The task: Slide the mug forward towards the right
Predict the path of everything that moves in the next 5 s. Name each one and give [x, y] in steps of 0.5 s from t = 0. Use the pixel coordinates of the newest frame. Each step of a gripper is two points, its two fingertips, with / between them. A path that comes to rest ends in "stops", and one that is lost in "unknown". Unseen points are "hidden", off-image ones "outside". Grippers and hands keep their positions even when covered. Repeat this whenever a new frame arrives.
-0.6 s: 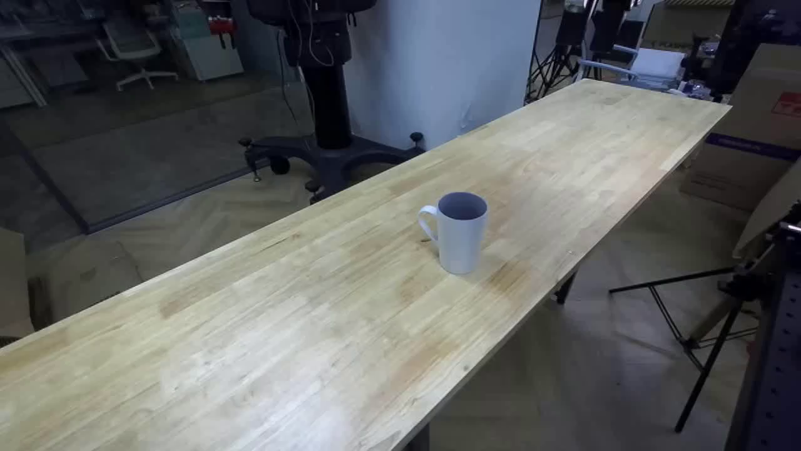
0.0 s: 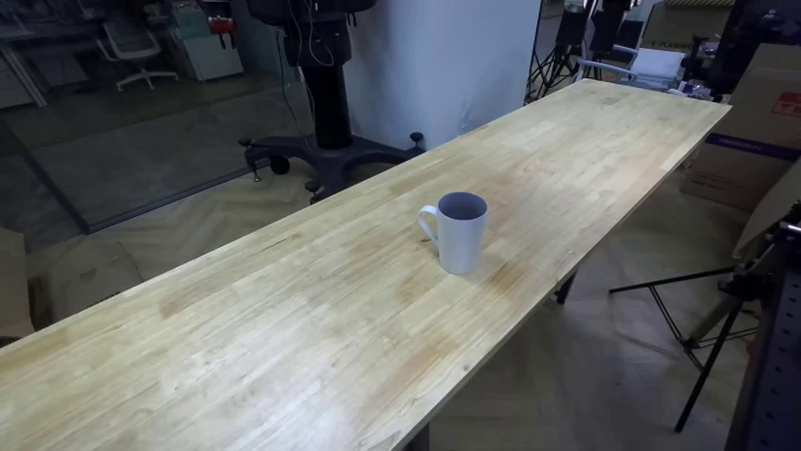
white mug: [459, 232] [459, 232] [459, 232] [459, 232] [459, 232] [459, 232] [459, 232] [459, 233] [454, 237] [452, 243] [452, 248]
gripper: [599, 48]/[569, 42] [598, 48]/[567, 42] [562, 51]/[519, 54] [547, 124]/[504, 134] [512, 162]/[472, 177] [507, 160]/[471, 180] [490, 177]/[458, 200] [476, 197]/[453, 216] [470, 210]/[463, 216] [471, 229]/[468, 231] [469, 225]/[466, 228]

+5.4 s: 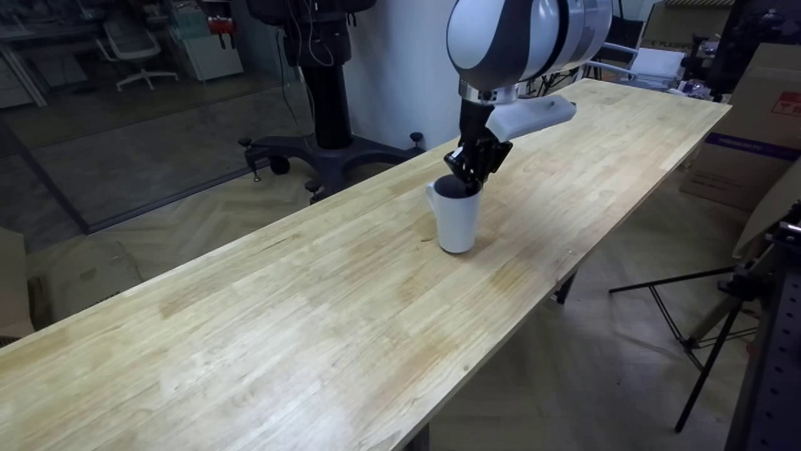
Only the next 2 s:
white mug: [456, 213] [472, 184] [457, 182] [440, 175] [437, 174]
gripper: [475, 194]/[471, 196] [493, 168]/[489, 168] [479, 172]/[474, 172] [461, 169]/[457, 168] [460, 172]/[437, 164]

